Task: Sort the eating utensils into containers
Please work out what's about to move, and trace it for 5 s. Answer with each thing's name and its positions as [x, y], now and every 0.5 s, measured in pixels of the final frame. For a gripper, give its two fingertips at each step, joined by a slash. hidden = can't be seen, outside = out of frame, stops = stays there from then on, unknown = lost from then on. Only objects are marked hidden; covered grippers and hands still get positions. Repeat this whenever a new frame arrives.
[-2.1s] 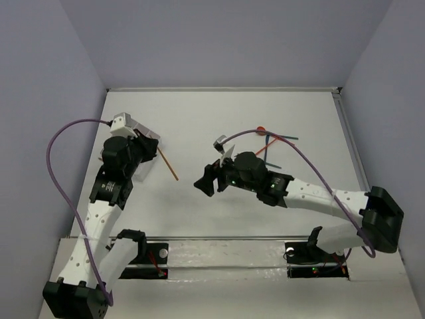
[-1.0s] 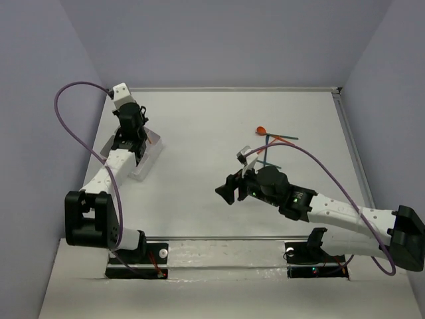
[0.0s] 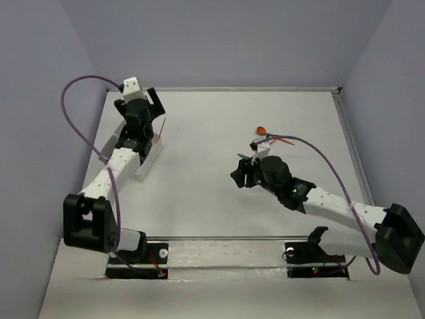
red-orange chopstick: [264, 148] [264, 148] [264, 148] [264, 148] [265, 146] [262, 138] [222, 151] [206, 160] [199, 161] [178, 147] [154, 128]
robot's left gripper: [134, 105]/[155, 98] [144, 111]/[164, 109] [150, 144]/[169, 144] [153, 145]/[171, 147] [156, 145]/[175, 148] [163, 146]/[180, 148] [183, 153]/[193, 151] [196, 150]/[203, 148] [199, 149]/[199, 149] [176, 137]/[176, 137] [145, 111]/[145, 111]
robot's right gripper: [232, 173]/[242, 169] [257, 167]/[266, 167] [253, 154]/[262, 155] [255, 151]/[263, 153] [259, 151]/[261, 152] [260, 146]/[261, 146] [217, 165]/[218, 165] [207, 173]/[208, 172] [206, 176]/[207, 176] [207, 178]/[215, 171] [219, 179]/[228, 172]

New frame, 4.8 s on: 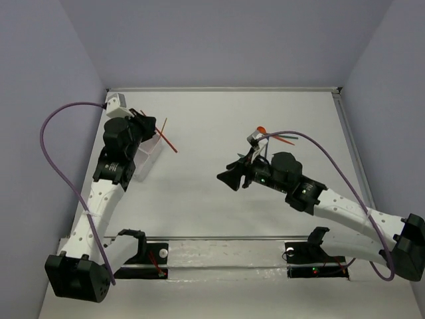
red-orange chopstick: [159, 131] [146, 124] hidden hidden hidden hidden [159, 136] stops
dark blue plastic knife: [266, 152] [266, 152] [266, 152] [266, 152] [266, 152] [266, 152] [266, 152] [266, 152] [262, 152] [253, 156] [230, 163]
robot's left gripper: [154, 118]/[154, 118] [137, 105]/[137, 105] [136, 105]/[136, 105] [145, 115]/[148, 114] [143, 112]/[162, 107] [156, 96]/[176, 93] [159, 148]/[177, 149] [160, 148]/[178, 150] [164, 149]/[181, 151] [182, 153]/[194, 153] [202, 155]/[211, 154]
robot's right gripper: [216, 176]/[225, 168] [222, 178]/[231, 170] [223, 177]/[233, 170] [224, 175]/[234, 168] [239, 162]/[249, 160] [262, 164]/[271, 165] [266, 156]/[272, 157] [265, 155]/[268, 155] [266, 154]/[267, 154] [252, 159]/[253, 159] [229, 168]/[230, 168]

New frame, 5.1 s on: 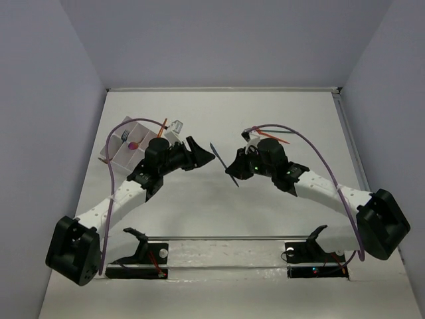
dark blue plastic knife: [224, 165] [220, 169] [212, 167] [162, 148] [127, 154] hidden hidden hidden hidden [147, 156] [147, 156]
robot's left gripper: [205, 157]/[214, 155] [209, 150]/[215, 149] [211, 147]/[211, 147] [154, 131]/[154, 131] [112, 135]/[112, 135] [113, 130]/[113, 130] [117, 135]/[122, 132] [116, 135]/[133, 127] [146, 132]/[163, 130] [163, 149]/[179, 151] [166, 152]/[181, 156]
robot's right gripper: [226, 171]/[226, 170] [221, 175]/[222, 175] [218, 177]/[223, 174] [218, 178]/[229, 170] [221, 177]/[232, 168] [223, 177]/[233, 168] [223, 176]/[234, 167] [228, 174]/[238, 169] [250, 165]/[262, 164] [259, 164]/[271, 162] [257, 171]/[262, 170]

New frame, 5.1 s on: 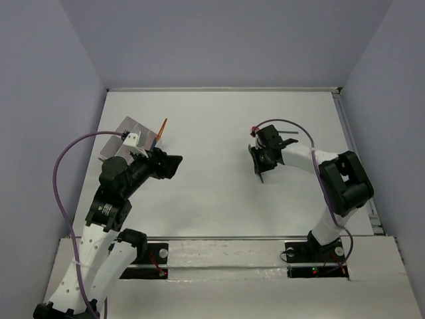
teal plastic knife: [256, 163] [240, 164] [213, 166] [200, 169] [194, 167] [173, 155] [145, 150] hidden hidden hidden hidden
robot's left gripper: [166, 152]/[181, 156] [172, 154]/[185, 156] [185, 158]/[194, 157] [196, 155]/[197, 155] [193, 152]/[193, 152] [167, 137]/[167, 137] [133, 130]/[133, 130] [127, 123]/[127, 123] [133, 127]/[133, 127] [126, 128]/[142, 125] [143, 120]/[164, 119]
robot's right gripper: [255, 172]/[259, 171] [248, 174]/[249, 174] [215, 175]/[215, 175] [205, 182]/[206, 182] [206, 186]/[218, 174] [223, 178]/[238, 167] [228, 177]/[244, 167] [229, 177]/[245, 167] [230, 178]/[246, 168] [232, 176]/[248, 167] [238, 172]/[251, 167]

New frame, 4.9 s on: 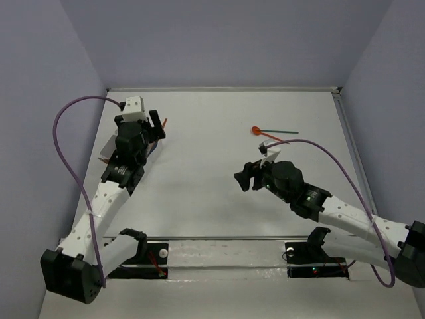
teal chopstick: [278, 132] [278, 132] [278, 132] [278, 132] [278, 132] [278, 132] [276, 135] [266, 142] [249, 145] [231, 163] [222, 170]
orange spoon: [270, 136] [270, 136] [270, 136] [270, 136] [270, 136] [270, 136] [267, 132] [260, 134] [257, 136] stops
robot's left gripper: [137, 122]/[158, 119] [150, 142]/[169, 145] [146, 148]/[166, 152] [150, 150]/[170, 155] [151, 151]/[171, 155] [152, 151]/[172, 156] [152, 151]/[172, 156] [153, 151]/[173, 156] [163, 151]/[180, 155] [190, 155]/[200, 154] [204, 155]/[214, 153]
robot's right gripper: [235, 173]/[249, 167] [250, 155]/[262, 154] [272, 127]/[279, 126] [279, 133]/[292, 127] [274, 128]/[284, 123] [275, 133]/[282, 130] [272, 135]/[273, 135] [266, 143]/[266, 143] [249, 143]/[249, 143] [229, 164]/[229, 164] [220, 170]/[220, 170]

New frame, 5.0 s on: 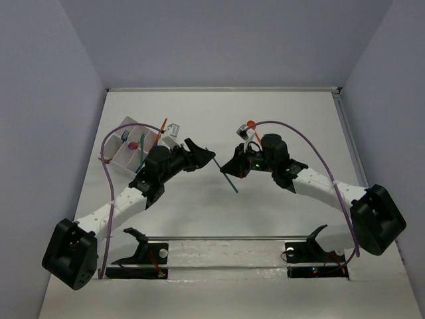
teal chopstick: [222, 170] [215, 165] [188, 140] hidden hidden hidden hidden [159, 135] stops
robot's left gripper: [205, 155]/[214, 153] [214, 152]/[214, 152] [189, 128]/[189, 128] [147, 102]/[147, 102] [138, 106]/[138, 106] [147, 111]/[147, 111] [139, 111]/[158, 107] [146, 107]/[166, 105] [154, 146]/[173, 148] [156, 147]/[175, 150] [168, 147]/[184, 148]
robot's right gripper: [220, 170]/[220, 170] [218, 171]/[218, 171] [216, 173]/[223, 165] [221, 169]/[229, 160] [221, 169]/[230, 160] [222, 168]/[231, 159] [223, 165]/[233, 157] [236, 158]/[248, 155] [256, 139]/[267, 139] [262, 140]/[262, 140] [250, 143]/[250, 143]

